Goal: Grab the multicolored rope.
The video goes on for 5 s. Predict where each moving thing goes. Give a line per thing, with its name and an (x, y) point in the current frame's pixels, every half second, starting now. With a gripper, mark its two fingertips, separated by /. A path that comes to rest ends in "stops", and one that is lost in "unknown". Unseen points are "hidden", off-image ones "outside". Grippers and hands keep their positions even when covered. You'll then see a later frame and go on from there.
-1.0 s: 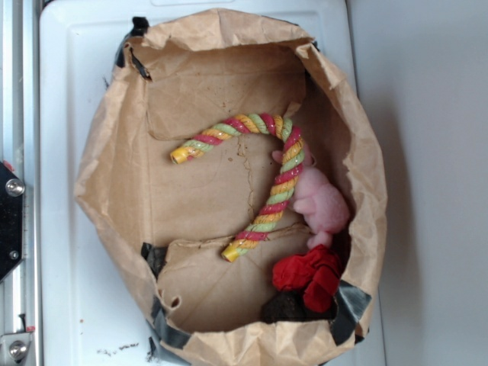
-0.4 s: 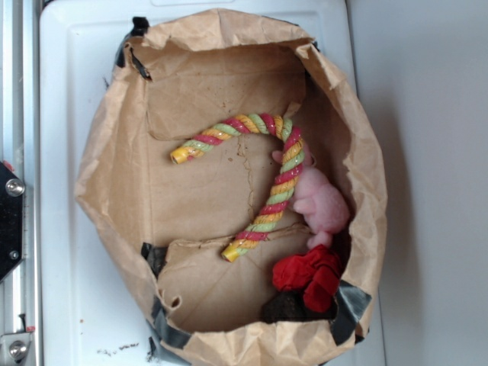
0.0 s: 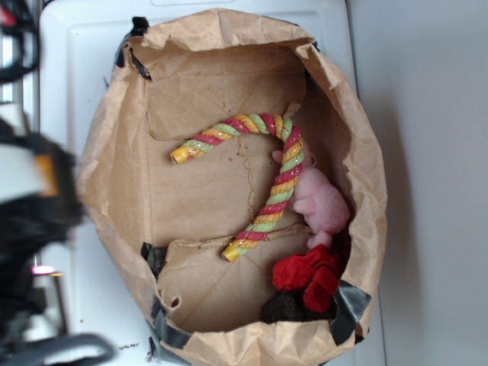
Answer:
robot gripper: (27, 169)/(27, 284) (149, 176)/(157, 287) (182, 181)/(201, 288) (192, 187)/(223, 288) (195, 187)/(228, 284) (196, 184)/(230, 279) (204, 184)/(242, 273) (223, 186)/(268, 265) (226, 204)/(274, 274) (232, 209)/(274, 269) (247, 222)/(269, 255)

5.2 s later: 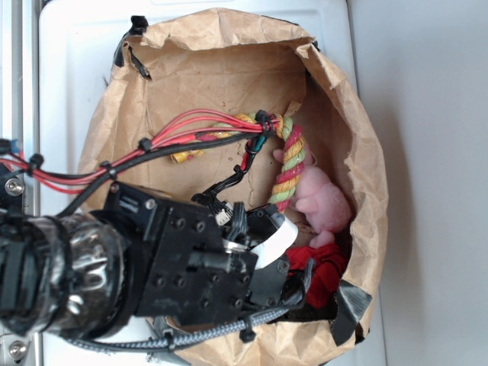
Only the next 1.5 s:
multicolored twisted rope: (258, 172) (247, 175) (241, 153) (218, 126)
robot gripper: (253, 229)/(266, 248) (260, 223)/(273, 243) (258, 173)/(272, 195) (230, 136)/(243, 161)

